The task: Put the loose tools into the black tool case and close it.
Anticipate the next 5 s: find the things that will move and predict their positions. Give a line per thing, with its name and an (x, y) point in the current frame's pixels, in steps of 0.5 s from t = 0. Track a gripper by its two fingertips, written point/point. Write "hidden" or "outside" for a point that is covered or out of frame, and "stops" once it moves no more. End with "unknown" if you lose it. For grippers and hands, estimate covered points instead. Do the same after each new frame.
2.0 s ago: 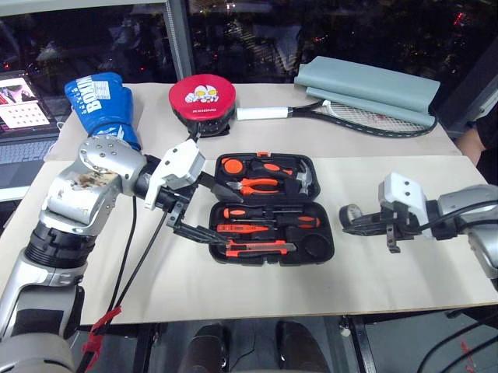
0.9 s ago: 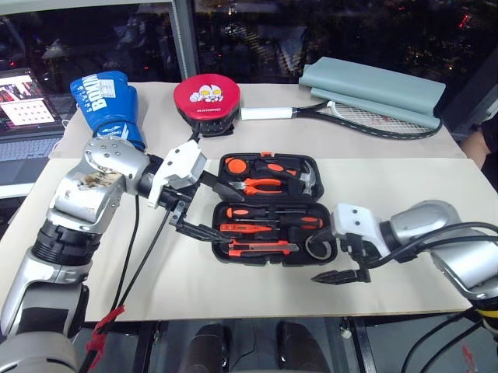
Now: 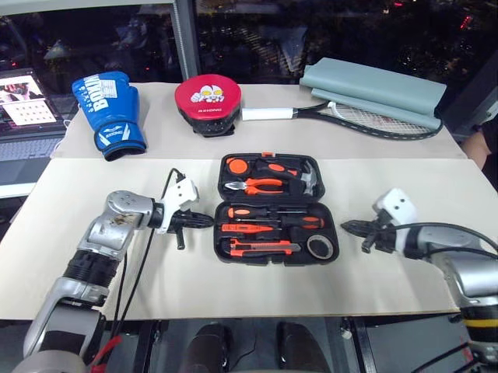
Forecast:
black tool case: (273, 211) (276, 218) (271, 243) (271, 243) (271, 243) (271, 243) (269, 242) (269, 242) (276, 232) (283, 211) (286, 211)
roll of black tape: (320, 248) (322, 258) (321, 288) (321, 288) (321, 288) (320, 288) (318, 288) (317, 288) (326, 277) (332, 259) (332, 265)
left gripper: (214, 221)/(214, 223) (215, 234)/(214, 237) (206, 260)/(205, 263) (200, 238)/(199, 241) (217, 207)/(217, 211) (220, 212)/(220, 216) (218, 208)/(218, 211) (217, 207)/(217, 211) (221, 203)/(221, 206) (226, 190)/(226, 193) (229, 189)/(229, 192)
right gripper: (341, 225)/(341, 226) (337, 235)/(337, 238) (336, 263)/(336, 267) (347, 242)/(339, 249) (348, 205)/(332, 216) (321, 211)/(321, 215) (319, 213)/(319, 216) (318, 212)/(318, 215) (323, 204)/(323, 207) (332, 186)/(332, 190) (337, 191)/(336, 194)

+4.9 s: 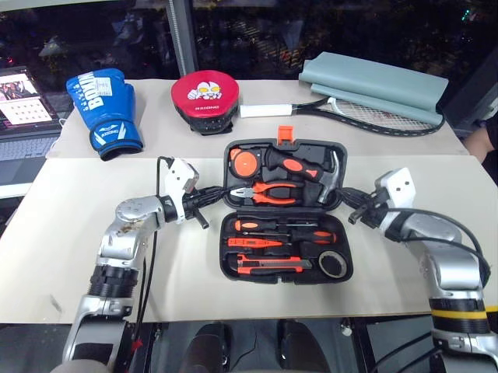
black tool case: (286, 210) (289, 214) (284, 235) (277, 254) (280, 256) (283, 254) (284, 244) (285, 239) stops
roll of black tape: (332, 264) (331, 269) (324, 277) hidden hidden hidden hidden hidden hidden hidden hidden
left gripper: (229, 189)/(229, 192) (230, 190)/(230, 194) (223, 199)/(226, 205) (172, 200)/(189, 225) (214, 181)/(219, 197) (233, 210)/(232, 214) (224, 231)/(222, 235) (229, 219)/(228, 221) (256, 218)/(254, 221) (271, 229)/(269, 232) (271, 232)/(269, 234)
right gripper: (336, 190)/(335, 193) (342, 197)/(340, 200) (355, 223)/(337, 229) (374, 253)/(350, 291) (324, 311)/(327, 322) (317, 297)/(316, 300) (326, 260)/(326, 263) (336, 245)/(336, 247) (337, 251)/(337, 253) (329, 261)/(329, 264) (323, 269)/(323, 272)

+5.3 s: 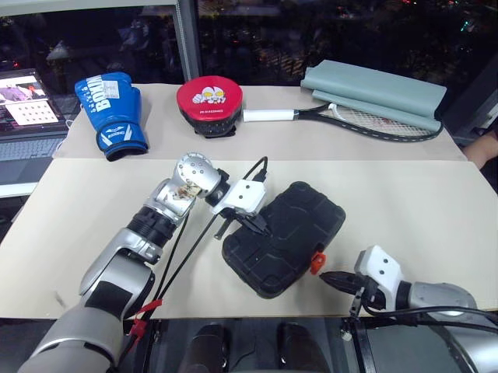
black tool case: (283, 239) (282, 239) (280, 237) (280, 237) (280, 237) (275, 235) (271, 232) (271, 232) (269, 231) (266, 231) (265, 229)
left gripper: (272, 233)/(269, 235) (272, 234)/(270, 237) (277, 237)/(275, 239) (282, 239)/(280, 241) (282, 239)/(280, 242) (281, 237)/(278, 239) (288, 239)/(285, 241) (288, 239)/(286, 242) (285, 238)/(283, 241) (282, 237)/(280, 239) (287, 238)/(284, 240)
right gripper: (320, 274)/(320, 277) (312, 264)/(312, 267) (315, 256)/(315, 259) (324, 257)/(324, 259) (314, 262)/(314, 265) (306, 257)/(306, 260) (303, 239)/(303, 242) (321, 244)/(321, 247) (315, 247)/(315, 250) (300, 249)/(300, 252) (294, 229)/(294, 231)

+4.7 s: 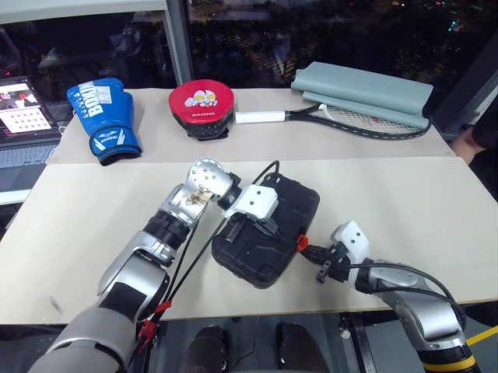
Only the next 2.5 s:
left gripper: (282, 237)/(280, 239) (288, 238)/(286, 240) (283, 234)/(281, 238) (250, 215)/(248, 230) (217, 196)/(216, 221) (184, 194)/(184, 228)
right gripper: (300, 249)/(300, 252) (298, 222)/(298, 225) (323, 223)/(323, 227) (341, 220)/(337, 234) (360, 218)/(352, 241) (377, 212)/(367, 249)

